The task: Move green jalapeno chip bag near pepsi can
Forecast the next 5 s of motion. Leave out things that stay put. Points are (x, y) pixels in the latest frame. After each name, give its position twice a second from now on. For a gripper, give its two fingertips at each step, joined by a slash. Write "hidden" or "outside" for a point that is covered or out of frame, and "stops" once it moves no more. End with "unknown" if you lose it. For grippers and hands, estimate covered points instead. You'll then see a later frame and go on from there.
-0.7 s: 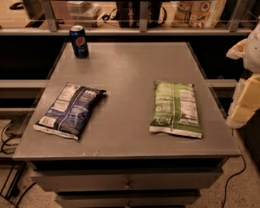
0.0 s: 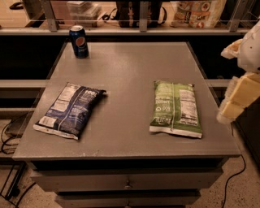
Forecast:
green jalapeno chip bag: (176, 109) (176, 109) (176, 109) (175, 108) (175, 105) (172, 94) (162, 77) (158, 78) (142, 68) (121, 52) (112, 47)
robot gripper: (222, 120)/(222, 54) (200, 121)/(201, 63) (178, 121)/(180, 71) (162, 122)/(166, 84) (162, 120)/(166, 98) (161, 102)/(163, 90) (152, 84)/(154, 76) (147, 84)/(149, 77) (132, 74)/(134, 67) (113, 58)/(115, 52) (104, 53)/(106, 47)

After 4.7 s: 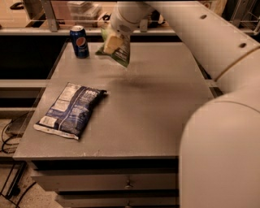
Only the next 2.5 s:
green jalapeno chip bag: (115, 46) (110, 47) (106, 49) (102, 51) (102, 53) (102, 55)
robot gripper: (107, 52)/(109, 47) (103, 53)/(105, 47) (98, 54)/(100, 48) (94, 55)/(97, 49) (94, 57)/(96, 51) (93, 58)/(96, 53)

